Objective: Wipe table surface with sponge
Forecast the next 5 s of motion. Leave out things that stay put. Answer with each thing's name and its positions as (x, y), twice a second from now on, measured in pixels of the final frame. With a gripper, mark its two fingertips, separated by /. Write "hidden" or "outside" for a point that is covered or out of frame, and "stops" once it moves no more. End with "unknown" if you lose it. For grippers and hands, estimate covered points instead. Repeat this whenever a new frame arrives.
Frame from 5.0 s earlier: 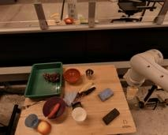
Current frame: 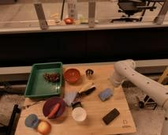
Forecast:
blue sponge: (106, 95) (106, 95) (106, 95) (106, 95) (106, 95) (106, 95) (106, 95) (107, 93) (108, 90) (103, 91) (103, 96)
robot's right gripper: (114, 95)/(106, 81) (113, 96)/(106, 82) (113, 96)/(106, 83) (109, 98)/(100, 85) (109, 100)/(101, 87) (108, 97)/(104, 91) (107, 94)/(106, 93) (111, 93)/(110, 93) (111, 89)/(111, 88) (104, 90)/(103, 89) (104, 95)/(103, 95)

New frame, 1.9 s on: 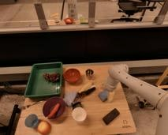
blue sponge: (106, 95) (106, 95) (106, 95) (107, 94) (108, 91) (105, 90) (102, 95) (109, 95) (111, 93) (103, 93) (106, 98)
robot's right gripper: (109, 100)/(100, 86) (108, 98)/(104, 90) (107, 94)/(106, 93) (110, 94)/(109, 93) (112, 90)/(111, 89) (106, 89)/(106, 88) (103, 95)/(102, 94) (112, 96)/(112, 95) (114, 91)/(113, 90) (104, 92)/(104, 92) (108, 98)/(107, 97)

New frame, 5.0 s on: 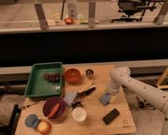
blue sponge: (106, 98) (107, 98) (108, 97) (106, 95) (101, 94) (107, 93) (112, 91) (109, 93) (112, 96) (114, 95) (115, 95)
robot's right gripper: (108, 98)/(107, 97) (109, 98)/(108, 97) (110, 96)/(109, 96) (107, 93)/(107, 92) (101, 95)/(100, 94) (109, 97)/(108, 96) (113, 90)/(113, 90) (110, 93)/(109, 92) (113, 97)/(112, 96) (116, 95)/(115, 94) (116, 95)/(115, 94)

